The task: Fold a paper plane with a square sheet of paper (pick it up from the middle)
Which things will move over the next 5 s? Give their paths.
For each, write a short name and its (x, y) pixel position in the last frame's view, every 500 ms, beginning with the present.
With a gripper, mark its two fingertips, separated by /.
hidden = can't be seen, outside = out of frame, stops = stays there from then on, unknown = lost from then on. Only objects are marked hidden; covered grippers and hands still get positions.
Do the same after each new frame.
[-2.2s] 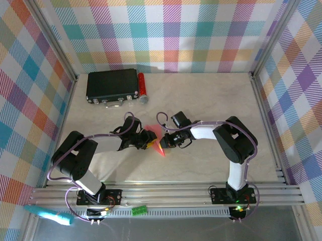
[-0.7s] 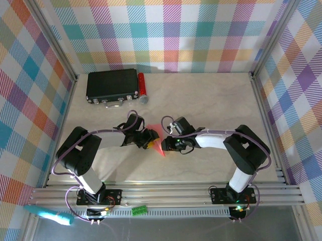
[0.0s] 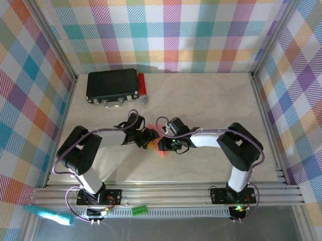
robot's left gripper: (154, 144)/(159, 139) (154, 144)/(159, 139) (153, 144)/(159, 139) (151, 144)/(157, 139) (150, 144)/(156, 140) (151, 144)/(157, 140) (151, 144)/(157, 140) (150, 144)/(156, 139) (149, 133)/(154, 129) (158, 135)/(159, 133) (161, 136)/(162, 135)
robot's right gripper: (158, 148)/(162, 148) (159, 147)/(161, 147) (159, 147)/(162, 147) (160, 147)/(162, 147) (159, 147)/(162, 147) (158, 145)/(161, 145) (158, 145)/(161, 145) (159, 145)/(159, 145) (162, 147)/(162, 147) (164, 146)/(164, 146) (165, 146)/(165, 146)

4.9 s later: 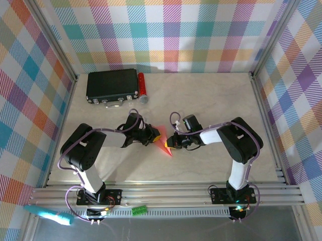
robot's left gripper: (161, 136)/(161, 135) (158, 140)/(159, 139) (158, 145)/(159, 144) (158, 146)/(159, 144) (159, 140)/(161, 138) (162, 137)/(163, 136) stops

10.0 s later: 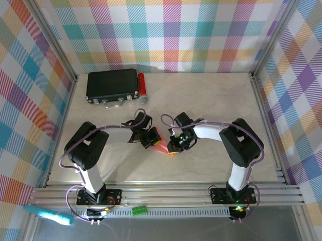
robot's right gripper: (168, 153)/(169, 153) (169, 153)/(170, 153) (164, 147)/(165, 148) (165, 150)/(166, 150) (174, 159)/(175, 159) (169, 149)/(174, 149) (167, 150)/(172, 149) (169, 150)/(172, 149) (169, 149)/(172, 149) (164, 149)/(165, 149) (161, 146)/(162, 146)

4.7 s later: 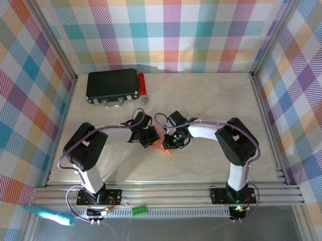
robot's left gripper: (158, 140)/(158, 140) (158, 140)/(158, 140) (161, 136)/(161, 136) (160, 139)/(161, 139) (159, 137)/(159, 137) (147, 125)/(147, 125) (141, 123)/(142, 122) (132, 124)/(136, 120) (130, 140)/(138, 132) (132, 140)/(140, 131) (144, 131)/(150, 125)
robot's right gripper: (164, 149)/(164, 149) (161, 144)/(161, 144) (162, 146)/(163, 146) (163, 147)/(163, 147) (164, 147)/(165, 147) (164, 146)/(165, 146) (165, 147)/(165, 147) (161, 137)/(166, 138) (161, 135)/(166, 135) (160, 133)/(161, 133) (159, 119)/(159, 119)

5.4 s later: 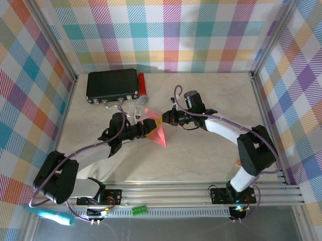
pink folded paper: (155, 128) (154, 126) (155, 126) (153, 124) (138, 120) (140, 123) (145, 128) (151, 133) (154, 137) (158, 140) (158, 140)
robot's left gripper: (155, 128)/(159, 124) (158, 127)/(161, 125) (159, 126)/(159, 125) (156, 124)/(157, 124) (141, 121)/(142, 121) (143, 126)/(143, 127) (149, 132)/(151, 134) (153, 136)/(157, 138) (157, 140)/(163, 142) (156, 139)/(162, 140) (148, 139)/(152, 139)
robot's right gripper: (160, 120)/(160, 120) (161, 118)/(161, 119) (162, 119)/(163, 120) (167, 115)/(172, 118) (184, 116)/(192, 119) (197, 120)/(205, 125) (199, 121)/(207, 126) (199, 122)/(206, 127) (198, 123)/(206, 128) (197, 123)/(204, 129) (195, 123)/(202, 129)

